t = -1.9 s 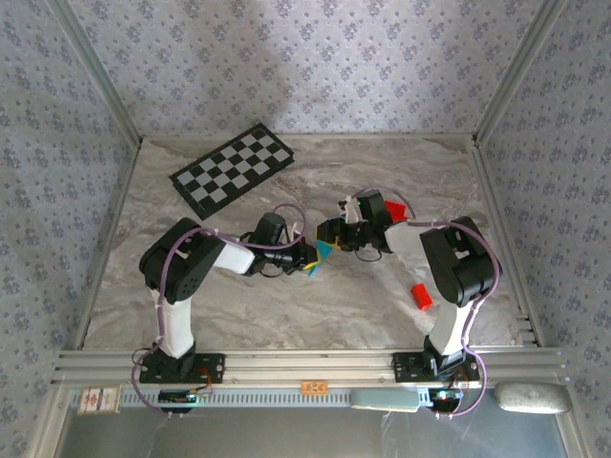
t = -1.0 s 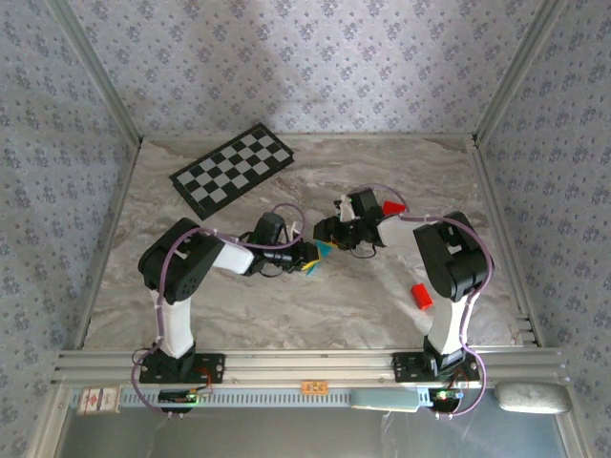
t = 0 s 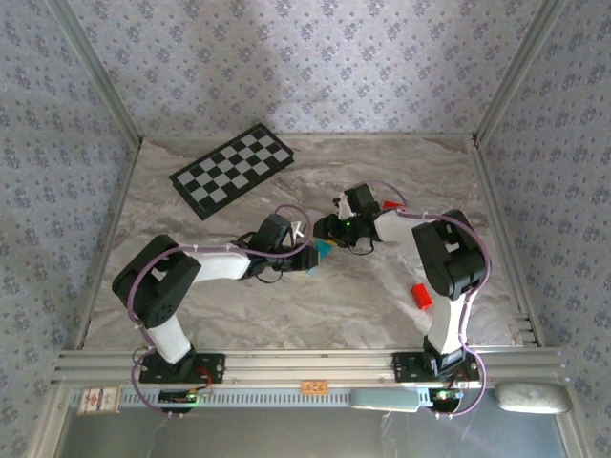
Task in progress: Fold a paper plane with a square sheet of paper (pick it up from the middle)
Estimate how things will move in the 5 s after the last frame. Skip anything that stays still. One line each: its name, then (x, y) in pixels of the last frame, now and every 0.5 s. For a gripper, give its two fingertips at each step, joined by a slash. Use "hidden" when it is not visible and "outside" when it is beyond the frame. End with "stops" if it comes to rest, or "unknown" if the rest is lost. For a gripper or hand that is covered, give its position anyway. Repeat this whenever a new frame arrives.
robot's right gripper: (314, 235)/(324, 239) (314, 236)/(324, 241) (314, 236)/(324, 241) (315, 235)/(324, 240) (317, 233)/(326, 238) (320, 231)/(330, 235) (324, 230)/(335, 233) (324, 230)/(335, 233) (324, 230)/(335, 233) stops

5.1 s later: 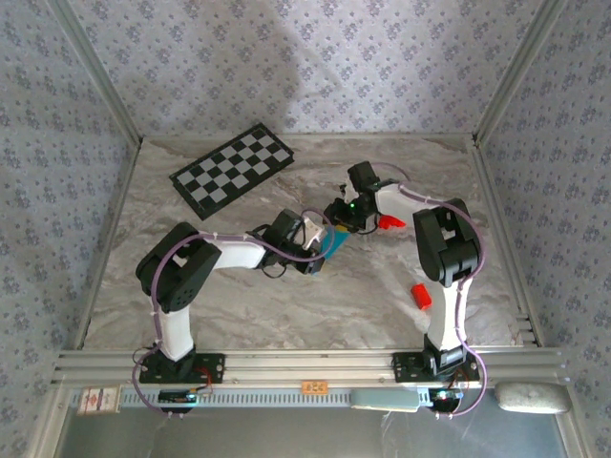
robot's left gripper: (320, 262)/(323, 264) (321, 262)/(322, 263) (321, 262)/(321, 263) (316, 262)/(317, 262) (311, 266)/(312, 266) (310, 262)/(310, 263) (310, 261)/(312, 264) (313, 261)/(316, 266) (317, 268)/(317, 268) (317, 268)/(317, 268) (316, 258)/(316, 258)
robot's right gripper: (325, 224)/(336, 228) (327, 222)/(338, 226) (338, 225)/(348, 230) (342, 232)/(355, 239) (334, 224)/(349, 239) (332, 241)/(345, 255) (333, 247)/(340, 254) (335, 249)/(336, 250) (333, 248)/(336, 251) (334, 236)/(348, 251) (347, 222)/(362, 237)

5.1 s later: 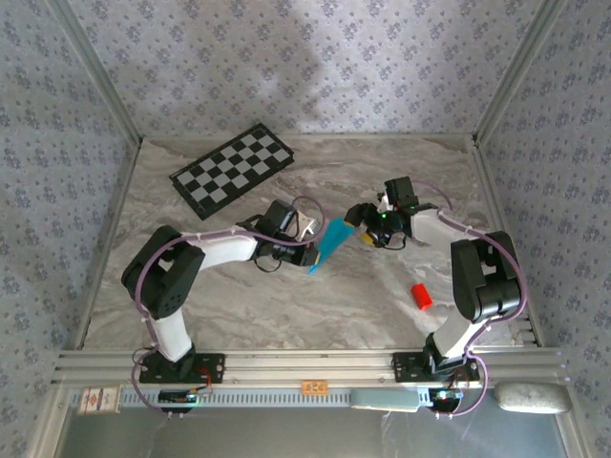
robot's right gripper: (346, 222)/(361, 236) (342, 228)/(354, 237) (329, 235)/(339, 241) (322, 240)/(330, 244) (320, 238)/(327, 242) stops

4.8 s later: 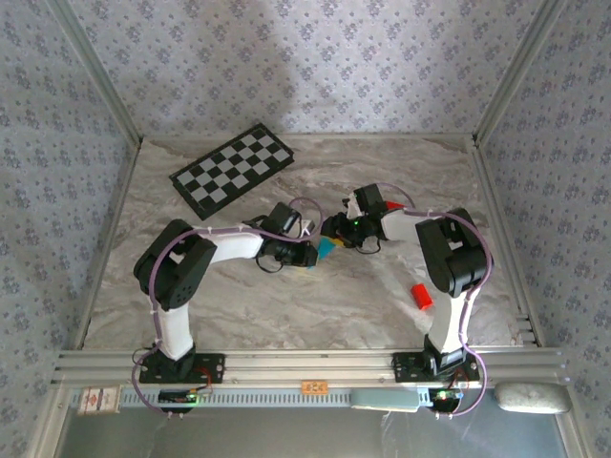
robot's right gripper: (321, 234)/(331, 239) (320, 232)/(328, 238) (320, 234)/(329, 239) (314, 240)/(322, 244) (316, 243)/(325, 247) (317, 245)/(325, 249) (317, 245)/(325, 249) (316, 250)/(320, 252) stops

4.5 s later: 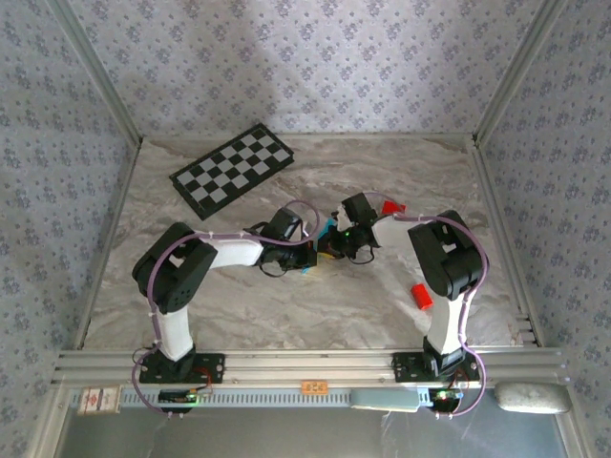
robot's left gripper: (316, 263)/(316, 263) (315, 265)/(315, 265) (303, 280)/(303, 280) (307, 264)/(307, 264) (309, 267)/(309, 267) (309, 268)/(309, 268) (309, 268)/(309, 268) (313, 251)/(313, 251) stops
robot's right gripper: (318, 252)/(320, 253) (318, 252)/(320, 253) (317, 255)/(319, 255) (314, 255)/(316, 256) (314, 254)/(316, 255) (320, 237)/(323, 238) (324, 240)/(326, 241) (321, 241)/(323, 242) (319, 243)/(321, 243) (330, 239)/(331, 239) (345, 225)/(346, 226)

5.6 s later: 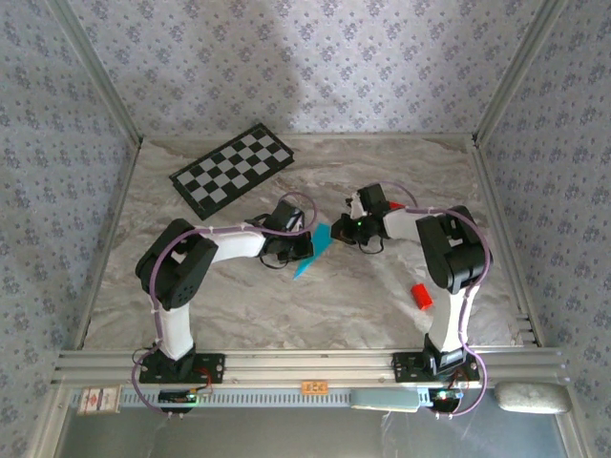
robot's left gripper: (310, 254)/(310, 254) (310, 254)/(310, 254) (310, 255)/(310, 255) (320, 252)/(321, 252) (319, 258)/(319, 258) (309, 277)/(309, 277) (299, 289)/(300, 289) (249, 248)/(270, 242) (206, 247)/(237, 236) (202, 252)/(232, 241) (201, 252)/(232, 241)
robot's right gripper: (332, 235)/(334, 236) (348, 221)/(350, 222) (325, 235)/(327, 235) (326, 240)/(327, 241) (326, 240)/(327, 241) (326, 240)/(327, 241) (325, 240)/(327, 241) (318, 231)/(334, 232) (309, 234)/(330, 236) (313, 242)/(328, 242) (321, 242)/(331, 242)

